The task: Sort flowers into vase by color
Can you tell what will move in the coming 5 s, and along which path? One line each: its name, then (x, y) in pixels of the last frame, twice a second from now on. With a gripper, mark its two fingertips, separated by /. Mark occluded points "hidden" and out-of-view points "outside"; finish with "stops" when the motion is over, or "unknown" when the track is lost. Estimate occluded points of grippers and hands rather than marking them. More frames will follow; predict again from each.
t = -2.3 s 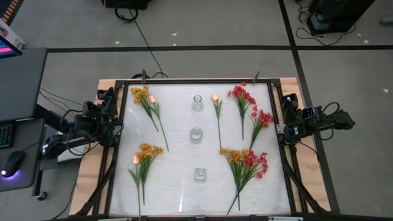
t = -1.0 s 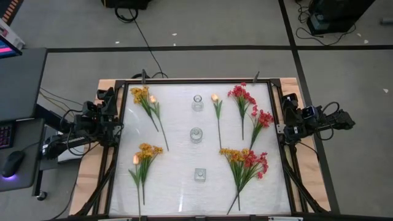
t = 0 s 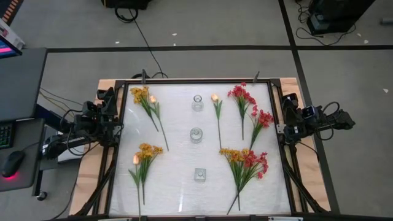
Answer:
robot's right gripper: (286, 106)/(285, 99) (273, 105)/(272, 98) (257, 100)/(258, 93) (240, 80)/(246, 75) (247, 66)/(256, 64) (221, 75)/(227, 71) (222, 89)/(227, 85) (233, 101)/(238, 100) (244, 114)/(250, 115) (253, 126)/(259, 127) (256, 128)/(262, 129)

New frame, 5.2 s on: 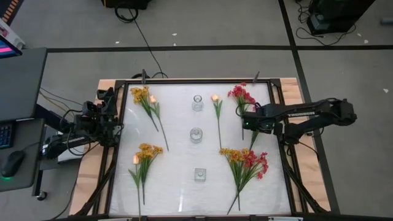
red flower bunch: (260, 125) (257, 125) (254, 124) (251, 115) (240, 93) (228, 71) (216, 63) (203, 64) (201, 64) (198, 67) (196, 70)
robot's right gripper: (256, 130)/(262, 131) (250, 133)/(256, 134) (252, 135)/(253, 135) (251, 121)/(252, 122) (237, 90)/(238, 90) (224, 72)/(225, 72) (206, 73)/(206, 72) (198, 74)/(198, 73) (198, 72)/(198, 71) (194, 77)/(195, 76) (193, 80)/(193, 79)

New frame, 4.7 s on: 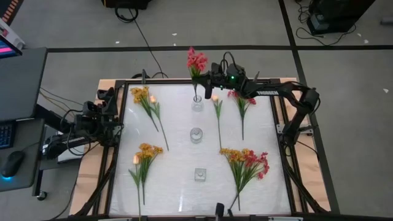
red flower bunch: (196, 69) (195, 71) (195, 77) (194, 83) (188, 83) (186, 84) stops
robot's right gripper: (193, 78)/(193, 77) (193, 80)/(193, 79) (193, 83)/(194, 80) (193, 88)/(194, 85) (196, 89)/(198, 83) (206, 87)/(208, 80) (217, 93)/(219, 86) (221, 105)/(223, 98) (219, 119)/(221, 112) (218, 126)/(220, 119) (218, 126)/(219, 120)

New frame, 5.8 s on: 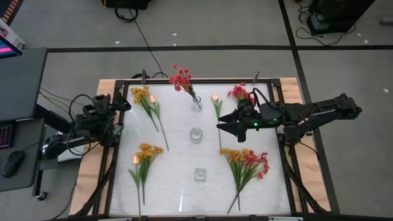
robot's left gripper: (122, 94)/(112, 95) (131, 96)/(123, 97) (144, 108)/(144, 107) (148, 110)/(153, 110) (145, 111)/(152, 110) (139, 106)/(146, 103) (141, 109)/(148, 107) (143, 111)/(150, 108) (143, 112)/(150, 109) (145, 112)/(149, 110) (147, 114)/(147, 114)
robot's right gripper: (217, 126)/(219, 119) (217, 126)/(219, 119) (217, 125)/(219, 119) (217, 124)/(219, 117) (217, 125)/(219, 118) (217, 125)/(219, 118) (217, 120)/(219, 113) (216, 118)/(218, 111) stops

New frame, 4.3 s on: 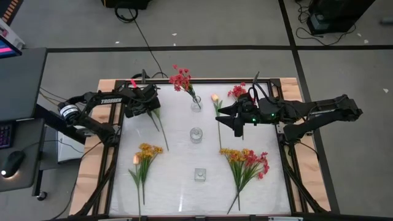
yellow flower bunch: (144, 103) (145, 105) (146, 104) (146, 96) (145, 88) (148, 75) (153, 75) (166, 90) (183, 103) (192, 108) (197, 112)
robot's left gripper: (144, 112)/(150, 110) (147, 113)/(148, 112) (148, 112)/(148, 112) (149, 105)/(149, 105) (149, 96)/(149, 96) (152, 83)/(152, 83) (155, 91)/(155, 91) (169, 103)/(169, 103) (185, 113)/(185, 113) (195, 118)/(195, 118) (199, 122)/(199, 122)
robot's right gripper: (216, 118)/(218, 111) (216, 118)/(218, 111) (216, 115)/(219, 107) (216, 113)/(219, 105) (216, 113)/(219, 105) (214, 113)/(217, 106) (211, 115)/(215, 108) (212, 114)/(215, 107) (217, 112)/(219, 105) (223, 108)/(225, 101) (223, 107)/(225, 100)

